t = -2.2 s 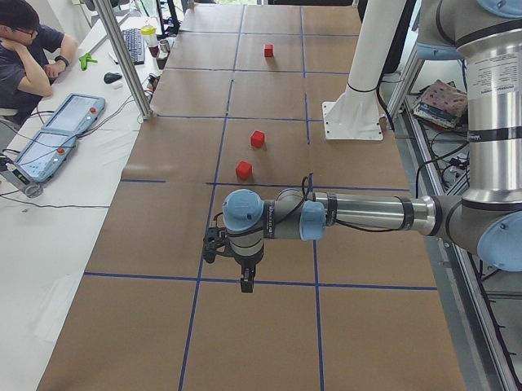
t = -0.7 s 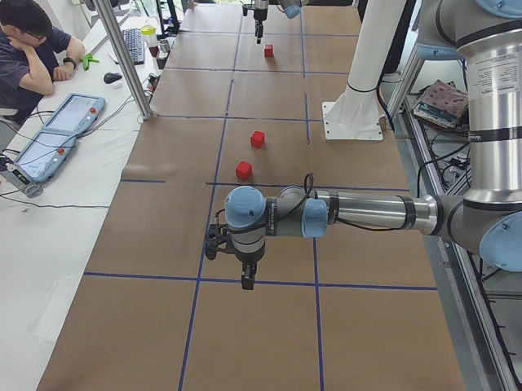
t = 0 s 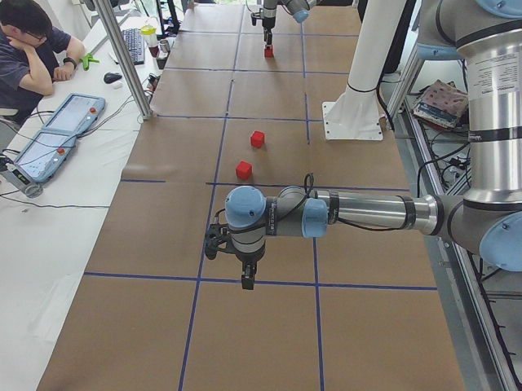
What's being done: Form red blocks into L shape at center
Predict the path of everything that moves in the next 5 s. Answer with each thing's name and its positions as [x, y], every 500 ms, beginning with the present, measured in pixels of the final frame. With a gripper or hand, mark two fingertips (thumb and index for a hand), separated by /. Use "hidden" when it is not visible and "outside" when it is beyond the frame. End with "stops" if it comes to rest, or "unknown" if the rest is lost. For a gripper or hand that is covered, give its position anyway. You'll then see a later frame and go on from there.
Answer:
red cube: [268, 51] [268, 51] [267, 51] [261, 53] [261, 70] [264, 97] [265, 110] [266, 113] stops
hand on the left: [11, 42]/[7, 36] [11, 42]/[7, 36] [11, 42]/[7, 36] [11, 42]/[7, 36] [12, 42]/[9, 36] [14, 42]/[11, 37] [28, 45]/[27, 42] [52, 51]/[53, 51] [75, 58]/[80, 61] stops
robot's left gripper: [250, 283]/[254, 254] [250, 284]/[254, 254] [253, 285]/[256, 256] [253, 285]/[256, 256] [253, 285]/[256, 255] [253, 285]/[256, 255] [253, 285]/[256, 255] [253, 285]/[256, 255] [253, 285]/[256, 255] [252, 284]/[256, 255] [243, 272]/[248, 244]
robot's right gripper: [268, 51]/[265, 44] [270, 54]/[267, 46] [270, 55]/[269, 51] [267, 55]/[265, 50] [262, 74]/[260, 69] [265, 106]/[265, 99] [269, 118]/[269, 111] [267, 122]/[267, 116] [267, 124]/[268, 115] [264, 117]/[265, 105] [246, 96]/[247, 85]

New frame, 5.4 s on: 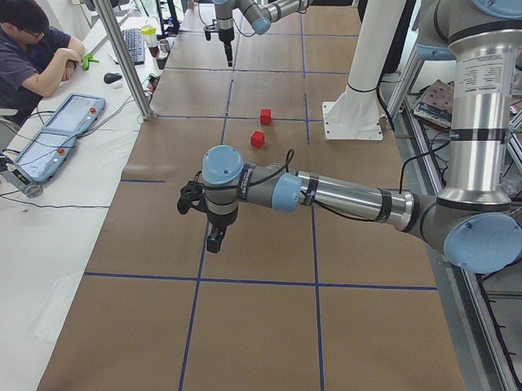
red cube: [258, 139] [258, 139] [258, 139] [258, 139] [258, 139] [258, 139] [257, 139] [257, 139] [254, 135] [245, 120] [247, 116]
hand on the left: [77, 58]/[82, 62] [78, 57]/[82, 61] [78, 57]/[83, 61] [80, 56]/[85, 60] [84, 58]/[88, 60] [88, 59]/[92, 60] [88, 59]/[93, 61] [89, 59]/[93, 61] [89, 60]/[94, 62] stops
hand on the right: [63, 70]/[63, 79] [63, 70]/[63, 79] [63, 70]/[63, 79] [58, 66]/[58, 75] [42, 50]/[42, 60] [26, 34]/[27, 44] [25, 34]/[24, 43] [26, 37]/[23, 42] stops
robot's left gripper: [217, 249]/[228, 223] [213, 214]/[228, 191] [221, 172]/[234, 152] [234, 141]/[243, 125] [243, 134]/[250, 120] [250, 139]/[256, 125] [253, 142]/[259, 129] [253, 145]/[259, 133] [249, 142]/[253, 134] [242, 126]/[244, 119] [242, 120]/[244, 113]
robot's right gripper: [231, 68]/[229, 59] [239, 36]/[234, 28] [269, 13]/[264, 5] [278, 4]/outside stops

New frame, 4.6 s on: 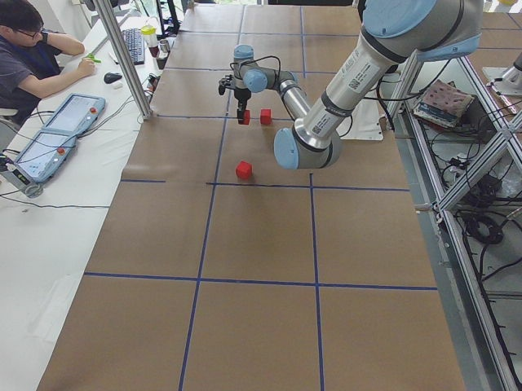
red cube: [244, 117] [247, 116] [251, 115] [254, 115] stops
robot's left gripper: [241, 124]/[243, 117] [244, 120]/[245, 113] [249, 120]/[250, 113] [252, 121]/[253, 114] [254, 122]/[255, 115] [254, 122]/[255, 115] [254, 123]/[256, 114] [252, 121]/[254, 109] [243, 108]/[245, 94] [235, 128]/[239, 114] [230, 151]/[238, 137]

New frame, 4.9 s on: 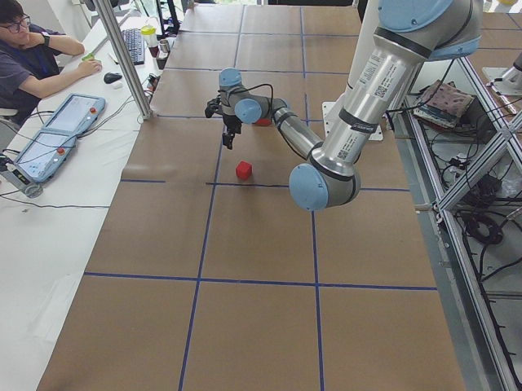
red cube: [244, 170] [244, 170] [244, 170] [244, 170] [244, 170] [243, 163] [242, 152] [243, 139] [245, 124] [249, 118] [252, 115]
robot's left gripper: [230, 148]/[238, 134] [231, 162]/[239, 148] [233, 167]/[241, 153] [235, 170]/[243, 156] [239, 172]/[248, 158] [241, 174]/[249, 162] [241, 166]/[245, 157] [245, 142]/[242, 134] [250, 129]/[240, 123] [253, 120]/[242, 118] [258, 118]/[248, 117]

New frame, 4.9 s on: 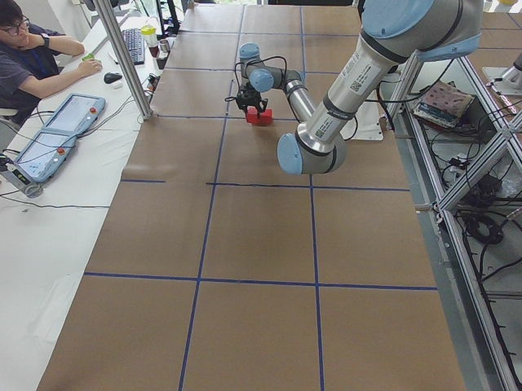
robot's left gripper: [258, 119]/[247, 117] [260, 119]/[250, 117] [261, 122]/[250, 121] [261, 124]/[250, 123] [261, 124]/[250, 123] [260, 125]/[250, 124] [260, 125]/[249, 124] [262, 126]/[248, 124] [263, 123]/[247, 119] [264, 118]/[247, 112] [259, 141]/[247, 129]

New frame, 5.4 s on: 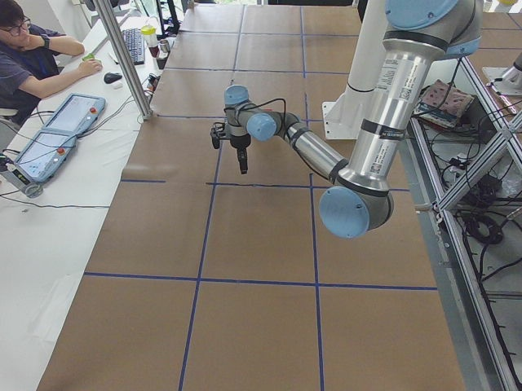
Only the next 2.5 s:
robot's left gripper: [244, 173]/[241, 157] [223, 218]/[231, 199] [224, 262]/[237, 237] [235, 277]/[245, 249] stops

